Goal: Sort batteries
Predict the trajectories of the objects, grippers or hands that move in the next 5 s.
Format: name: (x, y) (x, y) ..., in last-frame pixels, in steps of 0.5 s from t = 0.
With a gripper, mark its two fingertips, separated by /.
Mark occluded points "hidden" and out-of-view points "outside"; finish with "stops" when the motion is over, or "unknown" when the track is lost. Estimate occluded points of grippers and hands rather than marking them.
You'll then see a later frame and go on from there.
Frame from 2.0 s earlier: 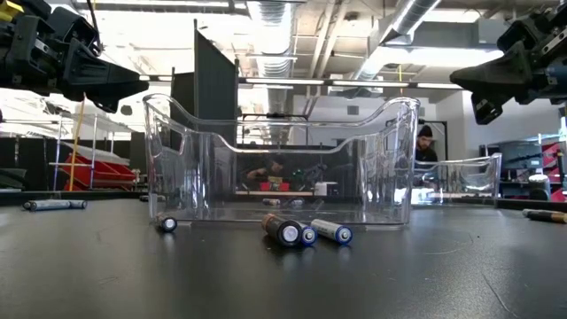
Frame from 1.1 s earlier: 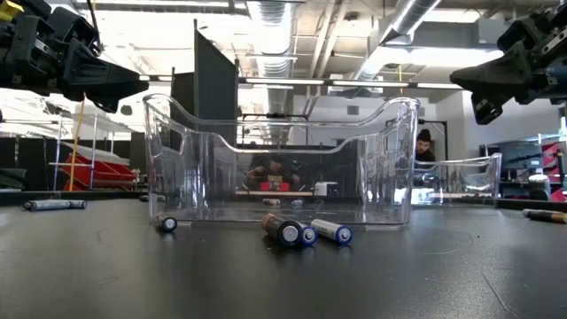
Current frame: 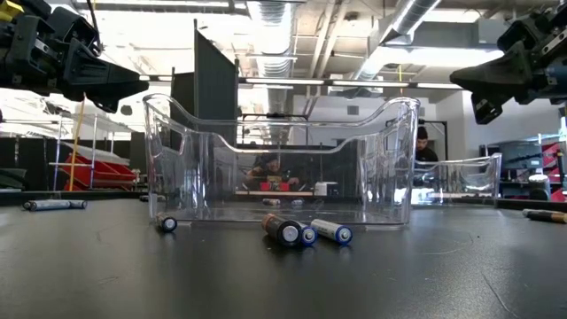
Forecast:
right gripper: (449, 78)/(455, 74) (449, 78)/(455, 74) (449, 78)/(455, 74) (449, 78)/(455, 74) (449, 78)/(455, 74) (450, 75)/(455, 72) (450, 73)/(455, 70) (457, 30)/(462, 26) (462, 16)/(467, 14) (482, 45)/(487, 43) (502, 85)/(508, 84)

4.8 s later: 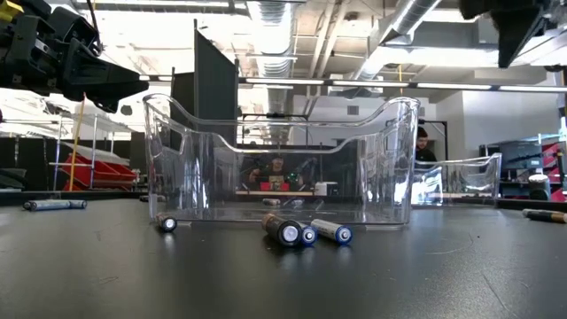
black and copper battery: (547, 216) (547, 216) (547, 216) (547, 216) (545, 216) (539, 216) (532, 216) (522, 216) (495, 217) (471, 217) (454, 217)
blue and white battery: (543, 215) (543, 215) (543, 215) (543, 215) (542, 215) (538, 215) (535, 215) (527, 215) (504, 216) (482, 216) (467, 217)
right gripper: (501, 67)/(506, 66) (504, 112)/(512, 111) (506, 156)/(519, 155) (509, 194)/(528, 192) (511, 217)/(536, 213) (507, 215)/(530, 212) (504, 213)/(523, 211) (501, 211)/(518, 210) (506, 204)/(520, 203) (524, 201)/(538, 197) (549, 214)/(562, 208)

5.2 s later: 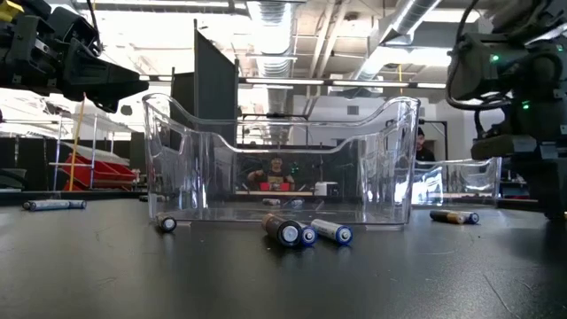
black and copper battery: (558, 215) (553, 215) (547, 215) (540, 211) (532, 205) (496, 150) (449, 126) (420, 113) hidden (425, 197) (425, 199)
right gripper: (555, 222)/(565, 216) (558, 222)/(565, 217) (557, 222)/(563, 218) (554, 218)/(559, 214) (544, 209)/(550, 206) (499, 154)/(505, 151) (449, 130)/(455, 128) (420, 137)/(426, 135) (421, 180)/(428, 180) (420, 197)/(430, 197) (415, 196)/(431, 196)

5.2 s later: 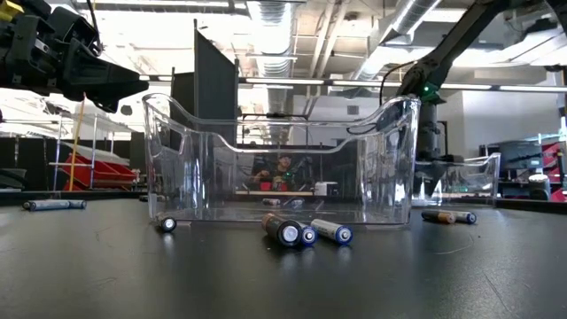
large clear plastic bin: (280, 165) (280, 165) (280, 165) (280, 165) (280, 165) (280, 165) (280, 165) (280, 165) (266, 165) stops
blue and white battery: (460, 217) (460, 217) (460, 217) (460, 217) (460, 217) (460, 217) (460, 217) (460, 217) (460, 217) (464, 217) (466, 197)
right gripper: (414, 195)/(431, 196) (417, 164)/(432, 166) (434, 131)/(447, 134) (461, 103)/(474, 108) (488, 100)/(504, 109) (488, 124)/(507, 135) (468, 150)/(488, 160) (458, 186)/(477, 192) (456, 219)/(471, 216) (461, 223)/(470, 220) (463, 202)/(470, 198)

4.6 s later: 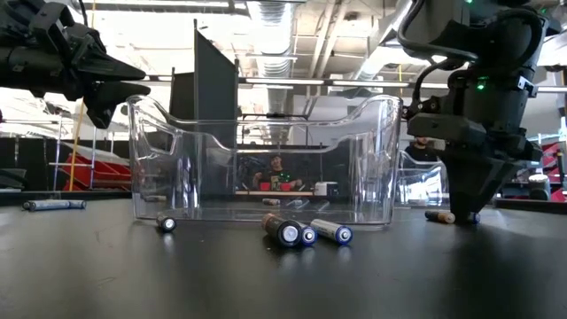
blue and white battery: (465, 217) (466, 194) (463, 144) (396, 96) (286, 65) (273, 155) (270, 194) (263, 199) (262, 204) stops
right gripper: (462, 223)/(470, 220) (463, 199)/(470, 195) (460, 149)/(467, 145) (392, 101)/(399, 97) (283, 67)/(290, 64) (275, 159)/(280, 155) (275, 199)/(280, 195) (268, 206)/(274, 202) (268, 208)/(274, 204) (267, 207)/(281, 203) (256, 145)/(268, 141)

